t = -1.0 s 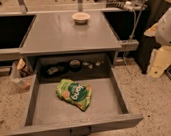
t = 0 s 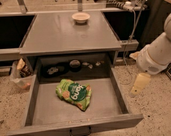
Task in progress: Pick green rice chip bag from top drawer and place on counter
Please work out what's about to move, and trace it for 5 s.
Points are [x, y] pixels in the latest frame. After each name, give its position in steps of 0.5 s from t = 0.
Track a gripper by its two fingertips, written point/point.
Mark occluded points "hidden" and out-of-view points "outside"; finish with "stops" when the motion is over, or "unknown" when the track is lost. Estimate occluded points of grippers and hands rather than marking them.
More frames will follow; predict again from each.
robot gripper: [130, 56]/[132, 96] [122, 59]/[122, 96] [119, 60]/[118, 96] [106, 63]/[105, 98] [90, 67]/[89, 102] [80, 72]/[80, 107] [77, 75]/[77, 107] [73, 79]/[72, 109] [71, 83]/[69, 111] [70, 86]/[69, 107] [70, 90]/[68, 103]

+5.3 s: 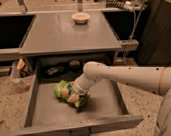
green rice chip bag: [72, 93] [73, 83] [74, 72] [74, 60] [70, 44] [66, 30] [64, 26] [63, 26] [63, 30] [64, 35] [63, 36]
robot gripper: [70, 92]/[68, 101] [72, 82]/[71, 91] [74, 71]/[73, 81] [74, 59]/[74, 69] [71, 43]/[70, 53] [67, 29]/[66, 39] [64, 25]/[63, 34] [62, 25]/[61, 33] [62, 29]/[61, 37] [62, 33]/[61, 41] [62, 34]/[61, 42]

